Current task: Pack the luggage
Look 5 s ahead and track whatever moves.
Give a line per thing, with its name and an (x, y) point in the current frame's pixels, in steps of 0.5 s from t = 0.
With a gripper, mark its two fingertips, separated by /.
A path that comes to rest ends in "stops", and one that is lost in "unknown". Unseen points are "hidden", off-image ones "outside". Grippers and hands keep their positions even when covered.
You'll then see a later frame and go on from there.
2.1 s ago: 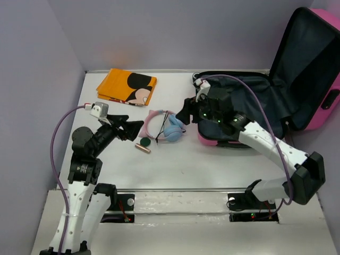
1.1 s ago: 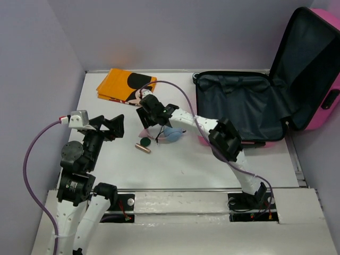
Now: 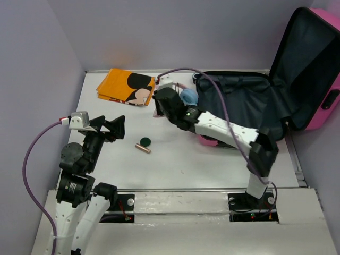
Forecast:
pink and blue cat-ear headphones: (176, 99) (233, 94) (223, 113) stops
small gold tube: (143, 148) (143, 148) (143, 148) (143, 148) (143, 148) hidden hidden (214, 115) (214, 115) (214, 115) hidden
robot's right gripper: (159, 101)/(161, 100) (217, 97)/(221, 97) (179, 108)/(185, 105) (142, 148)/(148, 140) (142, 150)/(145, 147) (146, 138)/(149, 135) (218, 105)/(222, 105) (174, 116)/(183, 113) (143, 142)/(151, 136) (156, 129)/(156, 129) (217, 94)/(234, 97)

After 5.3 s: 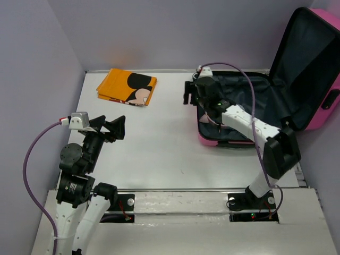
folded orange cartoon cloth: (126, 87) (126, 87) (126, 88) (131, 96) (140, 113) (150, 130) (151, 132) (152, 131) (156, 118) (211, 95) (240, 97)
robot's left gripper: (105, 114)/(125, 114) (106, 114)/(126, 114) (107, 114)/(127, 114) (106, 113)/(125, 112) (119, 120)/(136, 116) (124, 126)/(137, 121) (123, 122)/(137, 118) (136, 120)/(136, 120) (136, 112)/(137, 112) (187, 77)/(188, 77) (190, 95)/(206, 94)
robot's right gripper: (185, 95)/(200, 94) (147, 94)/(160, 95) (142, 98)/(148, 99) (152, 115)/(152, 116) (174, 146)/(174, 146) (174, 143)/(185, 142) (175, 139)/(177, 139) (176, 139)/(177, 139) (171, 119)/(171, 118) (238, 79)/(239, 80) (244, 96)/(261, 101)

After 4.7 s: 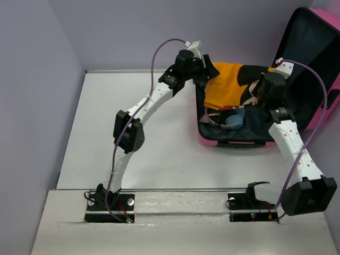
folded orange cartoon cloth: (237, 86) (241, 100) (245, 109) (245, 109) (245, 109) (245, 109) (245, 109) hidden hidden hidden hidden
pink hard-shell suitcase: (271, 85) (271, 85) (271, 85) (271, 85) (271, 85) (271, 85) (248, 97) (244, 99) stops
robot's left gripper: (209, 73)/(218, 72) (179, 99)/(195, 98) (181, 132)/(197, 136) (173, 137)/(188, 143) (172, 139)/(187, 145) (171, 141)/(186, 147) (166, 136)/(182, 140) (159, 126)/(176, 127) (170, 126)/(187, 126) (169, 124)/(184, 126) (174, 135)/(187, 139)
robot's right gripper: (258, 83)/(261, 84) (252, 87)/(260, 90) (288, 69)/(309, 78) (312, 74)/(332, 84) (337, 70)/outside (336, 65)/(337, 66) (234, 98)/(244, 97) (218, 101)/(231, 98) (216, 53)/(232, 53) (236, 24)/(252, 27) (290, 90)/(303, 105)

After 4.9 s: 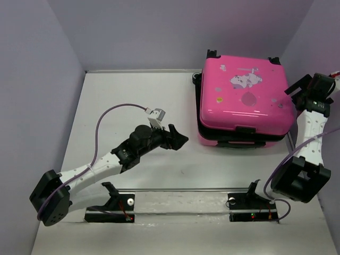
pink hard-shell suitcase: (244, 100) (234, 97) (173, 95) (163, 95) stops
robot's left gripper: (174, 134)/(187, 138) (172, 141)/(186, 145) (162, 142)/(176, 144) (156, 141)/(168, 140) (156, 139)/(168, 137) (150, 135)/(162, 132) (151, 137)/(163, 134) (162, 141)/(174, 141) (172, 141)/(184, 141) (177, 138)/(189, 139) (117, 122)/(127, 115)
robot's right gripper: (291, 91)/(305, 107) (267, 87)/(280, 98) (201, 92)/(213, 95) (209, 127)/(210, 127) (202, 127)/(209, 123) (200, 124)/(204, 119) (197, 123)/(198, 121) (200, 121)/(200, 121) (199, 132)/(199, 132) (188, 138)/(188, 138) (189, 136)/(189, 136)

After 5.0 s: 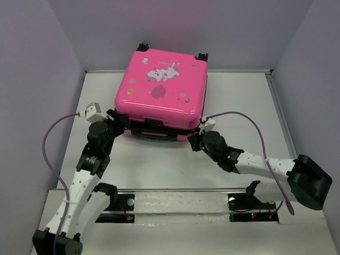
pink hard-shell suitcase: (161, 95) (161, 95) (168, 93) (185, 96) (189, 100) (186, 101) (170, 99) (161, 102) stops
robot's left gripper: (119, 120)/(129, 114) (110, 130)/(117, 122) (122, 123)/(123, 122) (143, 133)/(144, 132) (146, 136)/(147, 135) (152, 138)/(153, 138) (182, 158)/(182, 158) (172, 137)/(185, 138) (160, 157)/(163, 156) (164, 156)/(167, 156) (164, 156)/(167, 155)
robot's right gripper: (189, 136)/(189, 136) (190, 137)/(191, 137) (185, 138)/(185, 138) (159, 139)/(159, 139) (145, 158)/(156, 146) (226, 91)/(245, 95) (203, 76)/(216, 76) (189, 64)/(202, 63) (194, 150)/(199, 146) (187, 150)/(195, 144) (185, 144)/(188, 141)

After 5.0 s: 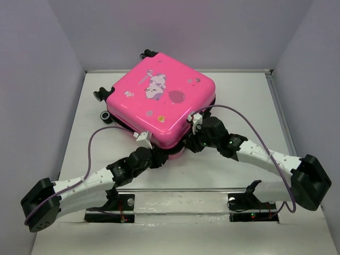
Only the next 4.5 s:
pink hard-shell suitcase: (160, 104) (161, 102) (165, 99) (169, 95) stops
robot's left gripper: (164, 156)/(167, 155) (166, 153)/(169, 152) (176, 141)/(179, 141) (140, 116)/(153, 110) (117, 101)/(125, 88) (121, 86)/(124, 78) (118, 83)/(121, 74) (121, 94)/(124, 87) (119, 99)/(122, 92) (116, 95)/(120, 87)
robot's right gripper: (185, 144)/(188, 141) (186, 144)/(187, 143) (175, 171)/(175, 171) (181, 158)/(181, 158) (180, 164)/(190, 155) (179, 171)/(189, 160) (183, 166)/(196, 156) (203, 143)/(213, 142) (208, 134)/(213, 134) (201, 132)/(207, 130)

